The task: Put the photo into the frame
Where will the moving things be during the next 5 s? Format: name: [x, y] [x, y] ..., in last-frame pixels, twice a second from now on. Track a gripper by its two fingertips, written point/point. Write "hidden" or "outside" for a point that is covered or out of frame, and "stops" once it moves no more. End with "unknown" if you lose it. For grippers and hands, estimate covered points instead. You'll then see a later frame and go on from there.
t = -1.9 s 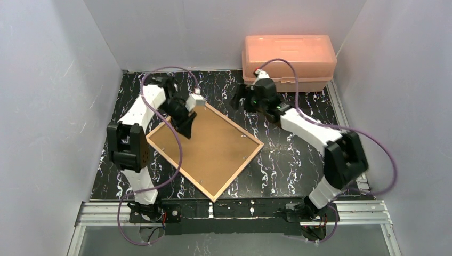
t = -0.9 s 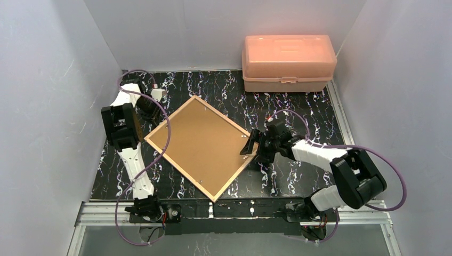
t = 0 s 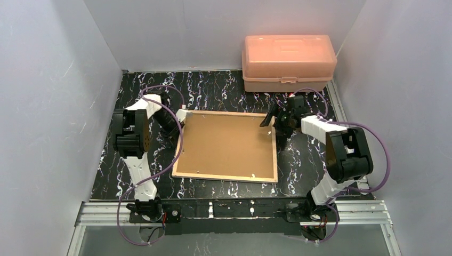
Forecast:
robot's left gripper: [175, 146]/[176, 147] [175, 139]/[177, 140] [179, 142]/[182, 142] [180, 144]/[182, 143] [181, 144]/[182, 143] [181, 144]/[181, 143] [181, 144]/[181, 144] [181, 144]/[181, 144] [174, 145]/[175, 145] [174, 165]/[175, 165] [174, 165]/[174, 165]
robot's right gripper: [260, 125]/[274, 133] [254, 118]/[269, 124] [197, 144]/[212, 143] [180, 153]/[194, 150] [178, 153]/[191, 151] [174, 153]/[187, 151] [173, 153]/[185, 152] [173, 153]/[185, 151] [208, 122]/[223, 122] [265, 141]/[282, 147] [259, 135]/[274, 142]

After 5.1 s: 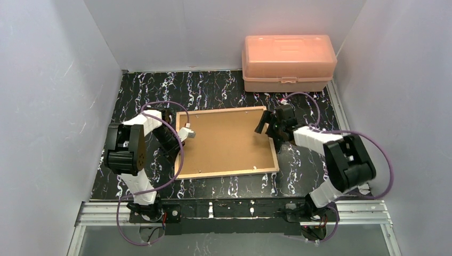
wooden picture frame: [224, 142] [205, 141] [196, 142] [196, 142] [200, 145] [211, 152] [225, 156] [230, 157] stops
robot's left gripper: [173, 165]/[174, 165] [172, 172]/[173, 172] [166, 127]/[167, 128] [137, 122]/[138, 122] [149, 135]/[150, 135] [169, 153]/[170, 153] [185, 158]/[185, 158] [190, 158]/[190, 158] [185, 157]/[185, 157] [180, 163]/[180, 164] [183, 165]/[184, 165]
robot's right gripper: [255, 130]/[271, 136] [226, 115]/[242, 117] [238, 118]/[255, 120] [237, 161]/[251, 166] [232, 149]/[245, 156] [243, 127]/[256, 136] [244, 116]/[258, 124] [237, 114]/[250, 122] [241, 110]/[254, 117] [259, 145]/[273, 152] [252, 131]/[264, 140]

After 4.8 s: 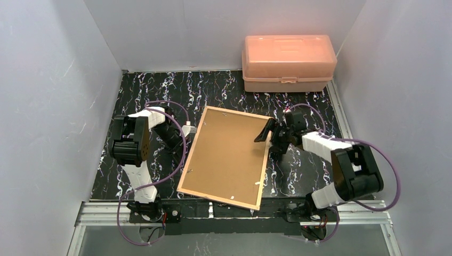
robot's left gripper: [181, 165]/[181, 165] [187, 160]/[187, 160] stops
robot's right gripper: [255, 140]/[268, 149] [248, 115]/[260, 124] [219, 140]/[233, 144] [192, 167]/[208, 168] [181, 172]/[197, 173] [181, 174]/[196, 176] [181, 174]/[196, 176] [180, 173]/[195, 176] [179, 172]/[194, 175] [179, 173]/[194, 175] [182, 173]/[197, 175]

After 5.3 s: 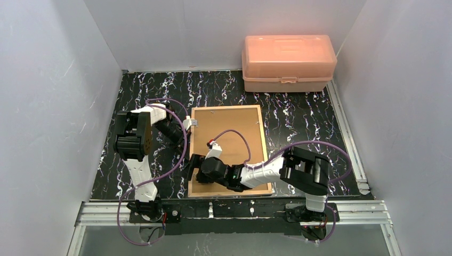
robot's left gripper: [189, 159]/[189, 159] [189, 159]/[189, 159] [189, 159]/[189, 159] [188, 160]/[189, 160] [189, 160]/[189, 160] [189, 160]/[189, 160] [189, 160]/[189, 160] [189, 160]/[189, 160] [189, 160]/[189, 160] [189, 160]/[189, 160] [188, 148]/[188, 148]
robot's right gripper: [181, 172]/[197, 174] [180, 171]/[196, 173] [179, 170]/[194, 172] [182, 161]/[198, 161] [180, 170]/[194, 168] [179, 172]/[193, 170] [180, 170]/[194, 168] [185, 175]/[199, 173] [180, 176]/[195, 174] [179, 175]/[193, 173] [195, 141]/[209, 140]

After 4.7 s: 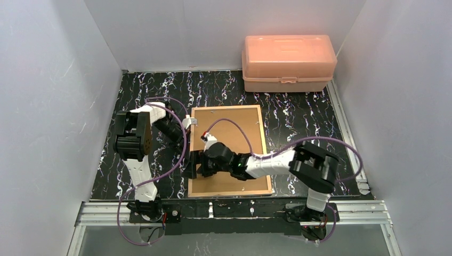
robot's left gripper: [188, 158]/[188, 158] [188, 142]/[189, 142] [191, 133]/[192, 133] [194, 132]/[194, 132] [189, 130]/[191, 129] stops
robot's right gripper: [182, 173]/[196, 171] [203, 130]/[217, 130] [195, 118]/[207, 118] [192, 119]/[203, 119] [191, 119]/[202, 119] [190, 120]/[200, 120] [189, 122]/[199, 121] stops

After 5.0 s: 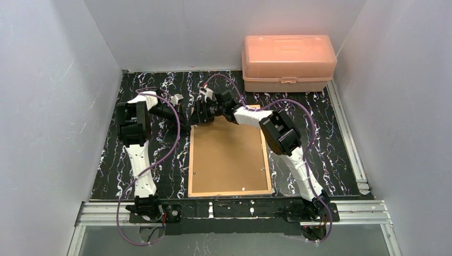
wooden picture frame: [228, 151] [228, 151] [228, 151] [228, 151] [228, 151] [228, 151] [226, 149] [221, 147] [217, 146] [213, 145] [213, 146]
robot's left gripper: [191, 129]/[192, 129] [191, 129]/[192, 129] [191, 129]/[192, 129] [191, 129]/[192, 129] [191, 129]/[192, 129] [188, 152]/[188, 152] [188, 164]/[188, 164] [185, 168]/[186, 169] [187, 154]/[188, 155] [162, 112]/[164, 112] [169, 123]/[170, 123]
robot's right gripper: [187, 124]/[196, 122] [188, 126]/[196, 124] [188, 127]/[196, 125] [187, 128]/[195, 126] [188, 125]/[197, 123] [252, 114]/[268, 117] [252, 129]/[266, 135] [227, 110]/[241, 114] [224, 112]/[240, 112] [249, 157]/[264, 162] [248, 161]/[261, 169]

